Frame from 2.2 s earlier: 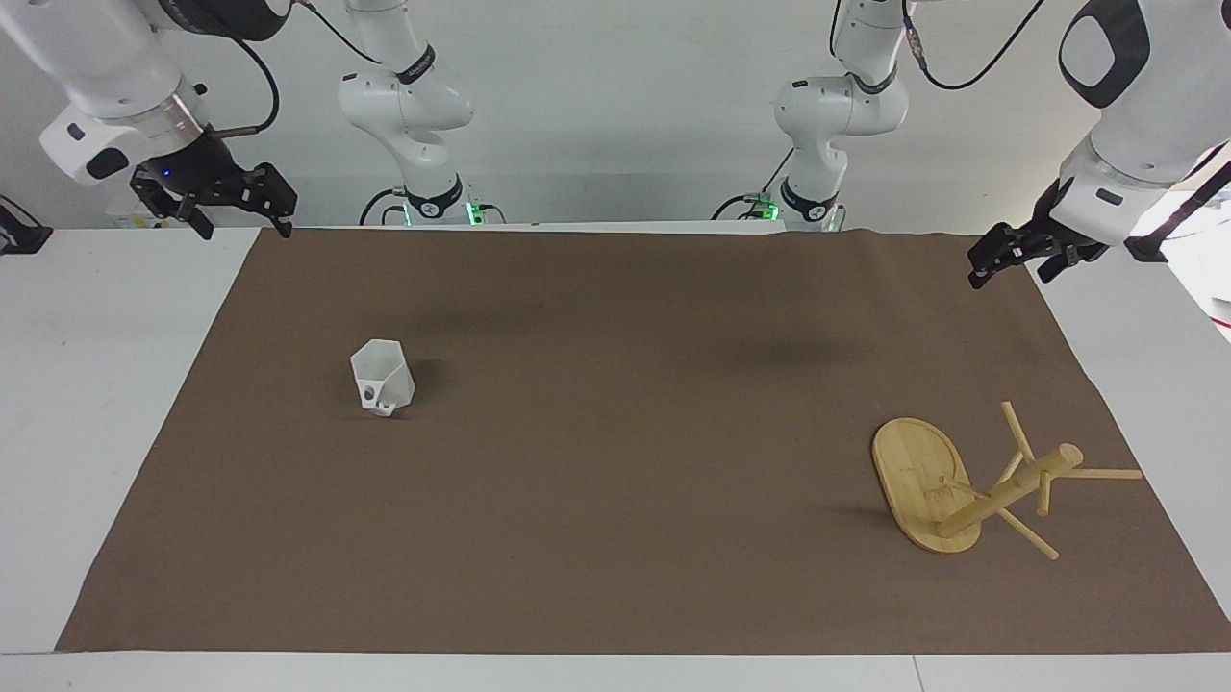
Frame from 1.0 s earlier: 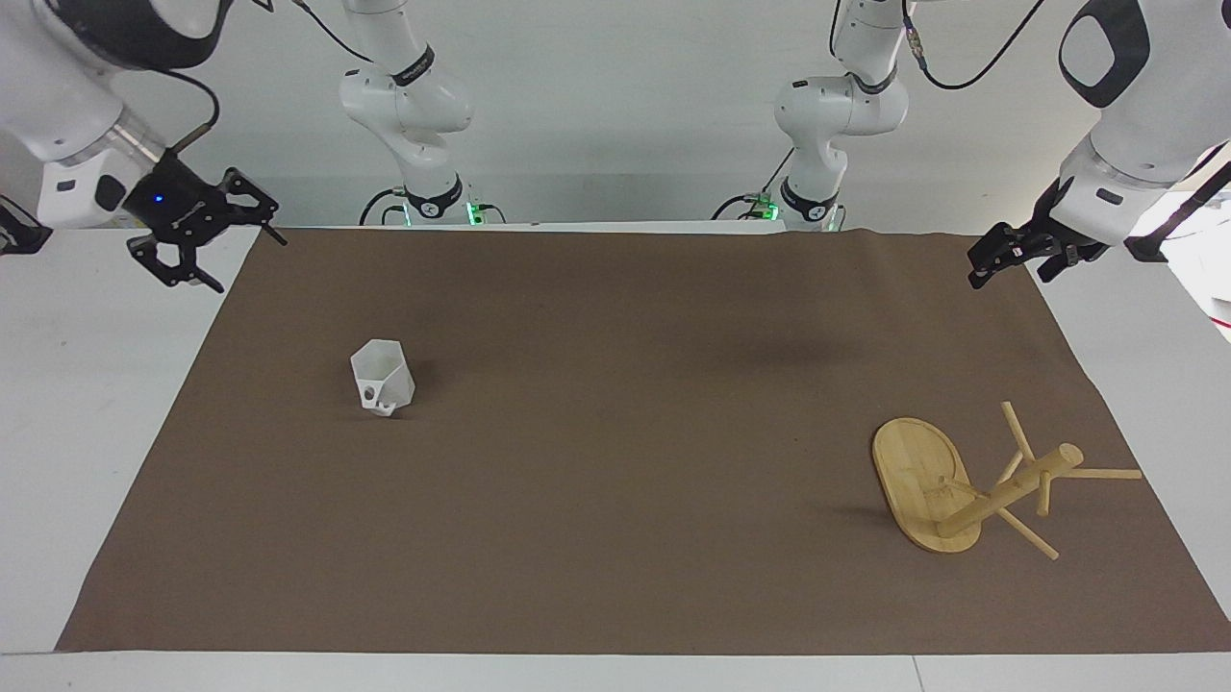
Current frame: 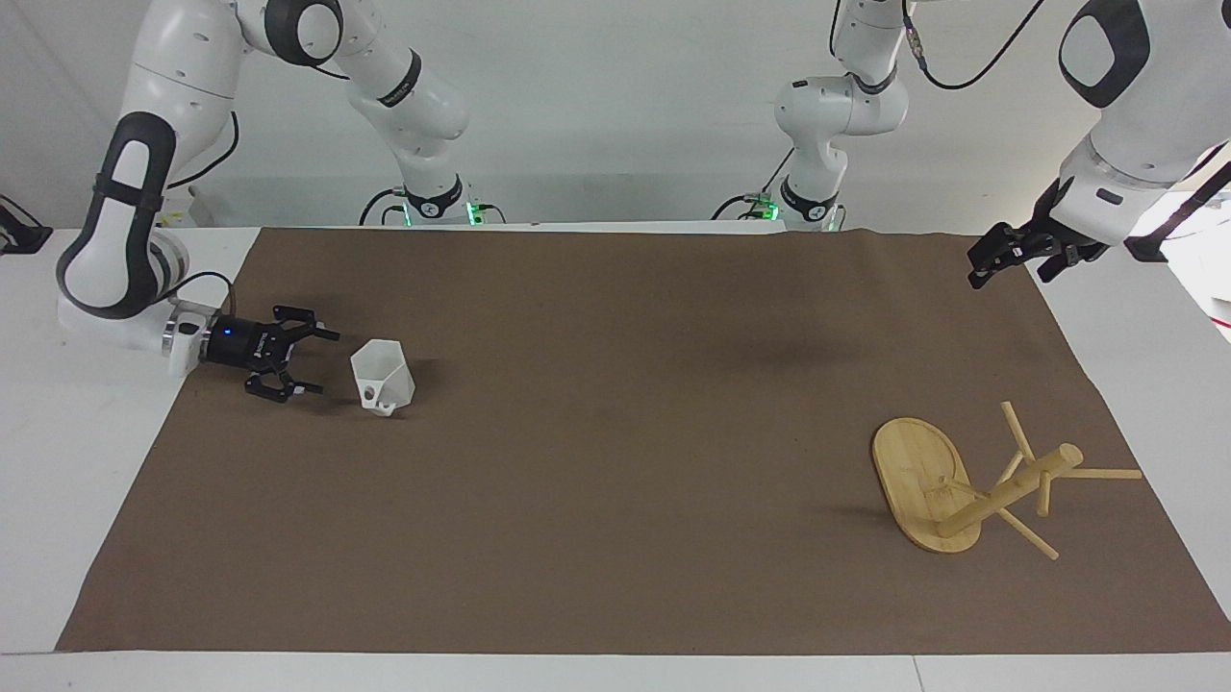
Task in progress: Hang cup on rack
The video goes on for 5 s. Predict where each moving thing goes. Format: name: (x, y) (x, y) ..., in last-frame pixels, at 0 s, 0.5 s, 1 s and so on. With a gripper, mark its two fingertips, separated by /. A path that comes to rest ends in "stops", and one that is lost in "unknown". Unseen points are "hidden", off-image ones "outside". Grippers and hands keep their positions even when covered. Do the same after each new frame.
white faceted cup: (381, 377) (381, 377) (381, 377) (381, 377) (381, 377) (391, 373) (469, 368) (583, 351) (660, 338) stops
robot's left gripper: (979, 281)/(1044, 274) (979, 281)/(1044, 274) (979, 281)/(1044, 274) (979, 281)/(1044, 274) (979, 281)/(1044, 274) (979, 281)/(1044, 274) (962, 281)/(1027, 276) (879, 306)/(941, 296) (742, 318)/(795, 300) (686, 323)/(740, 305) (658, 317)/(711, 307)
robot's right gripper: (325, 390)/(340, 341) (353, 394)/(369, 348) (370, 401)/(386, 354) (377, 403)/(392, 356) (389, 400)/(402, 355) (407, 395)/(416, 358) (478, 390)/(481, 347) (599, 379)/(604, 333) (666, 365)/(675, 323) stops

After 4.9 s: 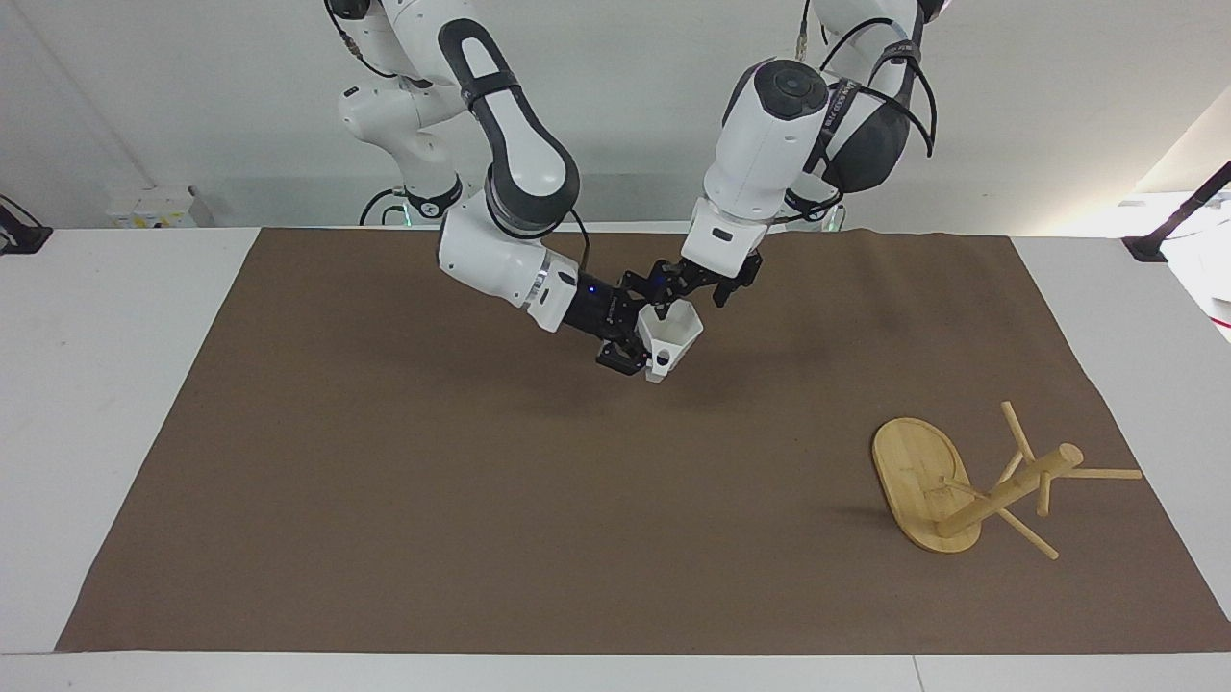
white faceted cup: (669, 338) (669, 338) (672, 340) (691, 358) (747, 398) (797, 399) (855, 412) (903, 453) (924, 473) (935, 487) (945, 499)
robot's left gripper: (662, 319)/(715, 306) (671, 321)/(702, 318) (691, 329)/(695, 328) (700, 338)/(702, 337) (773, 393)/(776, 393) (814, 372)/(816, 372) (861, 394)/(862, 394) (912, 429)/(913, 429) (923, 447)/(924, 446) (936, 449)/(936, 448) (933, 455)/(939, 441)
robot's right gripper: (672, 365)/(681, 322) (672, 365)/(682, 323) (674, 366)/(684, 324) (647, 364)/(661, 312) (510, 382)/(519, 332) (377, 387)/(393, 335) (260, 333)/(308, 286) (210, 245)/(286, 226) (218, 227)/(292, 222) stops

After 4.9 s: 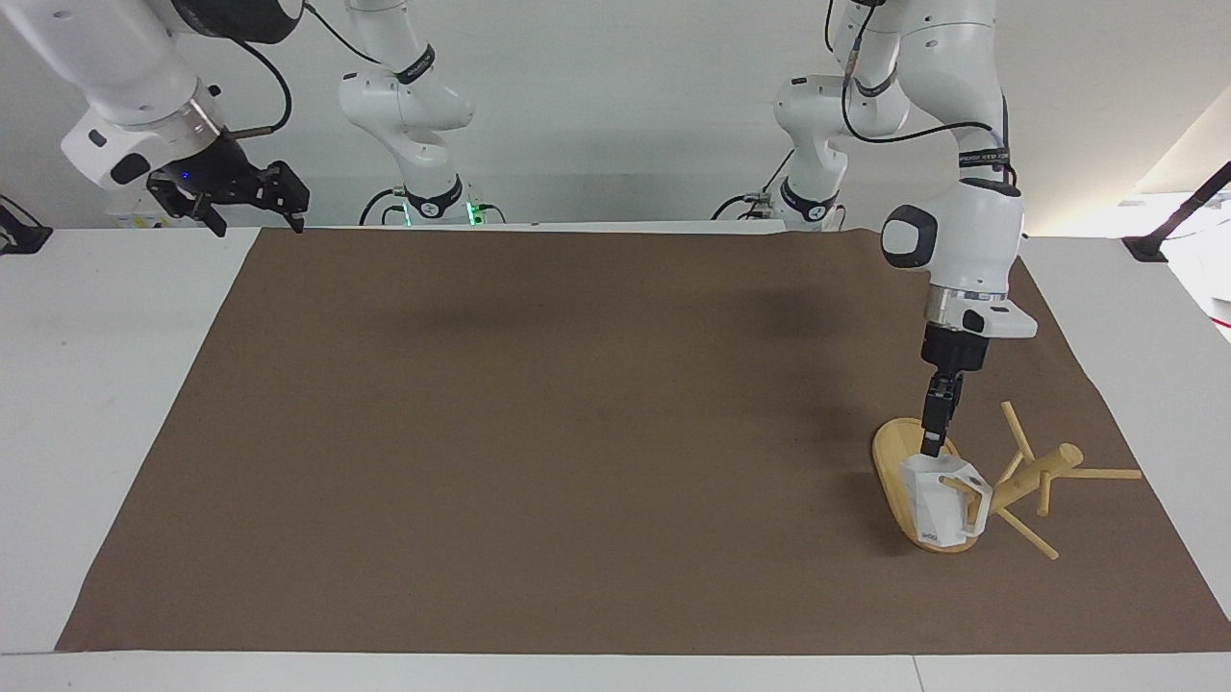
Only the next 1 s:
robot's left gripper: (934, 454)/(939, 444) (901, 435)/(916, 411) (908, 347)/(953, 325)

